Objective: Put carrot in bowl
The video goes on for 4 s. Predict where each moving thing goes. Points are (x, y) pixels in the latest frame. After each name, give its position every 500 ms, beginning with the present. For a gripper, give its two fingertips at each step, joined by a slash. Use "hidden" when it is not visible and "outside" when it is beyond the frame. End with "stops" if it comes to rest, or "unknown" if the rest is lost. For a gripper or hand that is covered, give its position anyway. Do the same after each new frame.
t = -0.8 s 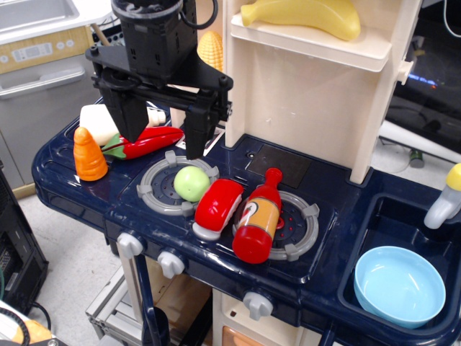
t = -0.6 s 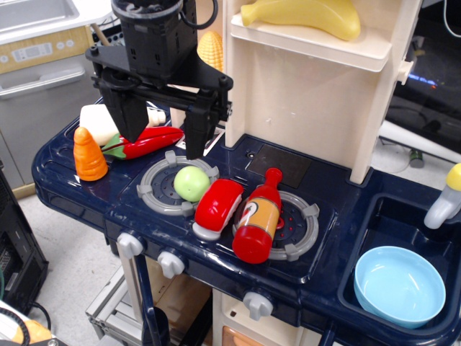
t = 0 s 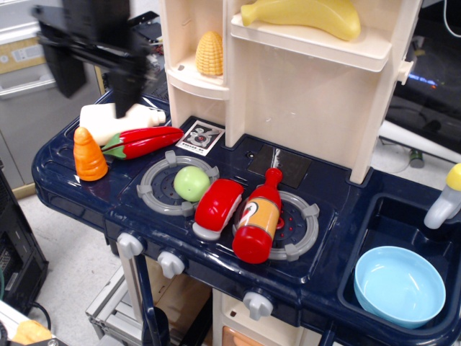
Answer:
orange toy carrot: (89, 156) (89, 156) (89, 156) (95, 147) (133, 132) (246, 154) (347, 194) (387, 224) (385, 247)
black robot gripper: (68, 97)/(120, 117) (55, 104)/(95, 123) (58, 130)/(92, 145) (71, 139)/(98, 150) (112, 133)/(141, 138) (224, 161)/(264, 156) (328, 206)/(371, 193) (376, 234)/(419, 216) (382, 239)/(434, 214)

